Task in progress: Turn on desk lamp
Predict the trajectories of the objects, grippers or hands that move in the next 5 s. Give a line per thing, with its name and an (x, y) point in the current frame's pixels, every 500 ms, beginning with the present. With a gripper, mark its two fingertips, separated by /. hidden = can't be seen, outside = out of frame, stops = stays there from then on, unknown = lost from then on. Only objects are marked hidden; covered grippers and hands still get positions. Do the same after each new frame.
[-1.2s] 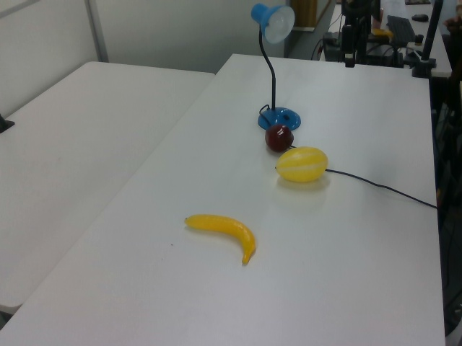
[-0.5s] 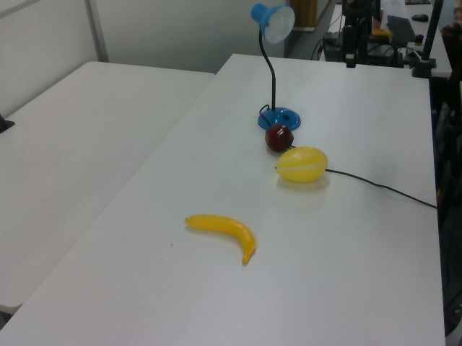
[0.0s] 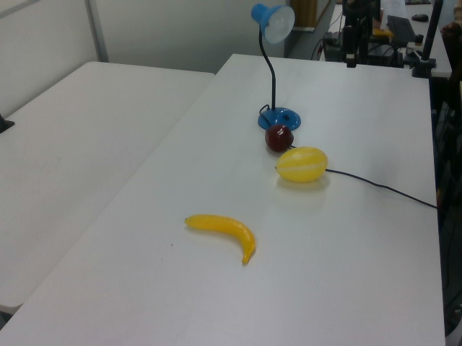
gripper: (365, 57)/(353, 69) (354, 64)/(351, 67) (336, 67)/(336, 67) (322, 72)/(322, 73) (304, 91)/(304, 91) (298, 97)/(298, 97) (296, 104)/(296, 104) (295, 114)/(295, 114) (288, 114)/(288, 114) stops

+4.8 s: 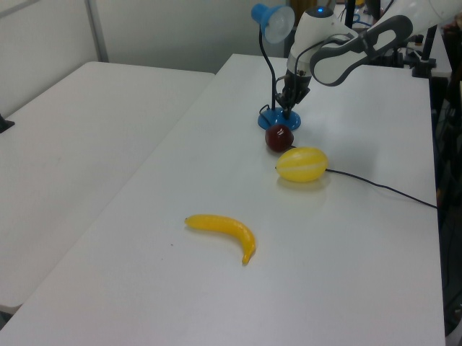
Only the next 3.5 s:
gripper: (286, 116)/(286, 116) (286, 116)/(286, 116) (286, 116)/(285, 116) (288, 102)/(288, 102) (307, 99)/(307, 99) (339, 88)/(339, 88) (361, 81)/(357, 86) (373, 68)/(366, 80)

